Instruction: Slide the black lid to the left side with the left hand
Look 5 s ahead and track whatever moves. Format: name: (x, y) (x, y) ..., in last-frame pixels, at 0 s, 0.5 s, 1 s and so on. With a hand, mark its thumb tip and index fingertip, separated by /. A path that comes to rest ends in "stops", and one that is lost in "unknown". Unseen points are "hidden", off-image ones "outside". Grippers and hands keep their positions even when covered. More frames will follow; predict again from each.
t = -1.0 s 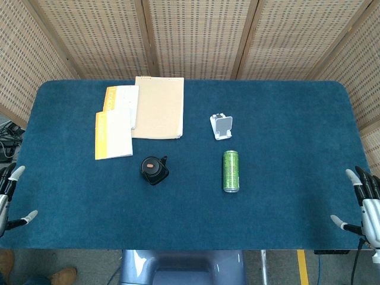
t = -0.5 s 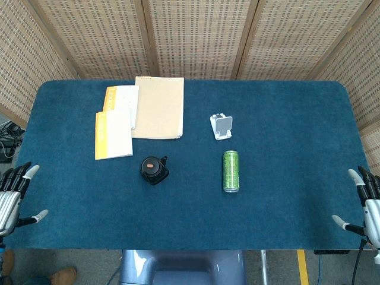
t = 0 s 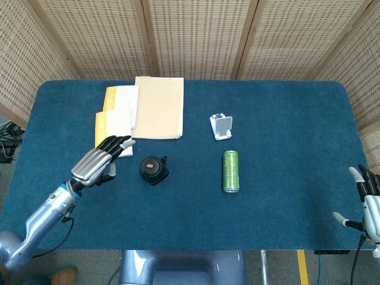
small black teapot with lid: (154, 170) (154, 170) (152, 170) (143, 168) (128, 167) stops
left robot hand: (112, 173)/(134, 142) (145, 178)/(167, 156) (149, 188)/(169, 172) (137, 193)/(155, 178) (111, 194)/(132, 175) (104, 200)/(124, 174) (102, 201)/(121, 174) (103, 202)/(121, 175) (105, 202)/(122, 176) stops

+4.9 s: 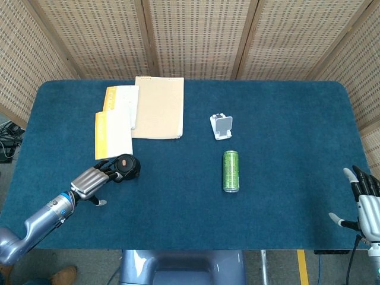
small black teapot with lid: (127, 167) (127, 167) (125, 169) (120, 176) (110, 181) (104, 191) (103, 192) (101, 192) (98, 192) (96, 187) (97, 177)
left robot hand: (106, 202)/(121, 178) (106, 203)/(119, 179) (106, 202)/(115, 184) (103, 199)/(104, 187) (103, 197)/(100, 186) (109, 198)/(97, 186) (111, 193)/(95, 189) (98, 185)/(93, 189) (98, 177)/(94, 186) (100, 168)/(95, 180) (103, 162)/(98, 173)

